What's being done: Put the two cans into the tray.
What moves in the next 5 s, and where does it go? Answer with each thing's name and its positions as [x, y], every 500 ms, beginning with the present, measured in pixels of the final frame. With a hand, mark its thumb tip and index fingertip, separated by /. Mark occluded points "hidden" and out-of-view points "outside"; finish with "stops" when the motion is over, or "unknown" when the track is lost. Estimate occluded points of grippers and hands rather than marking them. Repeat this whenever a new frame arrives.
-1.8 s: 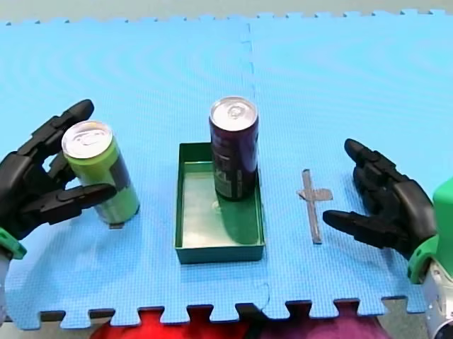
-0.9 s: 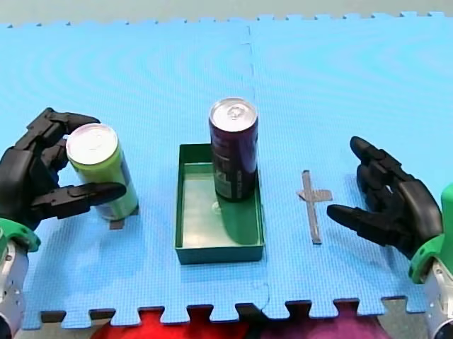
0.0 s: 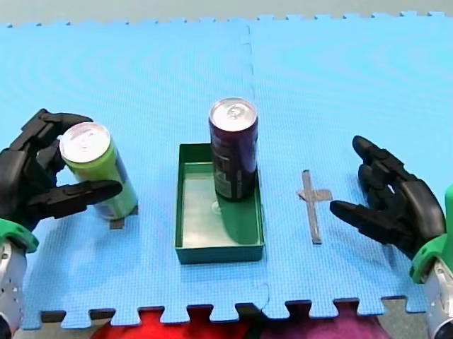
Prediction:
green can: [98, 170] [97, 165] [96, 160] [97, 156] [110, 156] [113, 150] [115, 138] [126, 126] [141, 126] [160, 129] [180, 141]
left robot hand: [121, 187]/[93, 121] [122, 183]/[89, 117] [124, 179]/[88, 112] [127, 178]/[93, 109] [139, 179]/[104, 107] [141, 171]/[105, 97] [145, 161]/[109, 82] [158, 153]/[125, 70] [173, 156]/[143, 71] [191, 160]/[164, 73] [210, 171]/[184, 84]

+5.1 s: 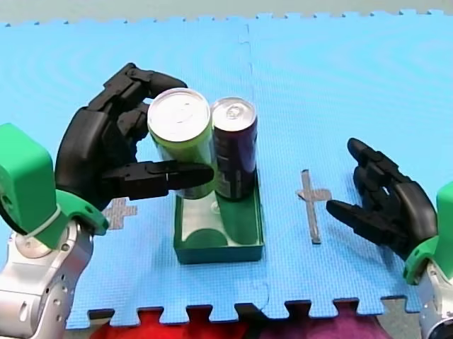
green can: [183, 143] [194, 152] [200, 168] [196, 171] [192, 174] [192, 179] [192, 184] [193, 188] [194, 190] [198, 195] [200, 199]
left robot hand: [213, 173]/[187, 86] [224, 183]/[198, 95] [229, 200]/[206, 113] [225, 202]/[201, 116] [222, 205]/[197, 120] [221, 208]/[197, 126] [220, 210]/[196, 131] [221, 213]/[196, 135] [222, 214]/[197, 137] [224, 221]/[202, 144] [224, 226]/[205, 149]

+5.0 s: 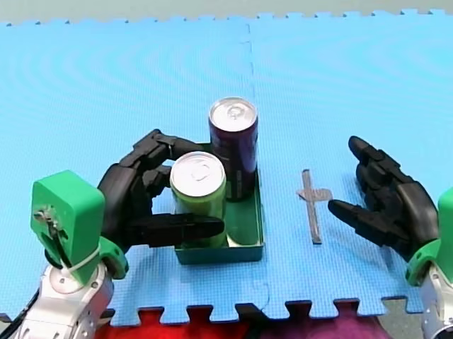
left robot hand: [224, 226]/[205, 150] [224, 227]/[206, 151] [220, 228]/[208, 151] [212, 226]/[212, 148] [207, 218]/[199, 136] [202, 222]/[194, 134] [176, 233]/[179, 144] [161, 245]/[171, 155] [121, 250]/[118, 159] [124, 225]/[92, 138] [127, 216]/[94, 135]
right robot hand: [328, 204]/[350, 138] [329, 203]/[350, 137] [330, 204]/[351, 136] [331, 202]/[352, 135] [332, 201]/[353, 134] [333, 201]/[354, 134] [334, 197]/[355, 131] [335, 197]/[357, 132] [334, 199]/[356, 134] [322, 201]/[343, 132] [306, 203]/[321, 129]

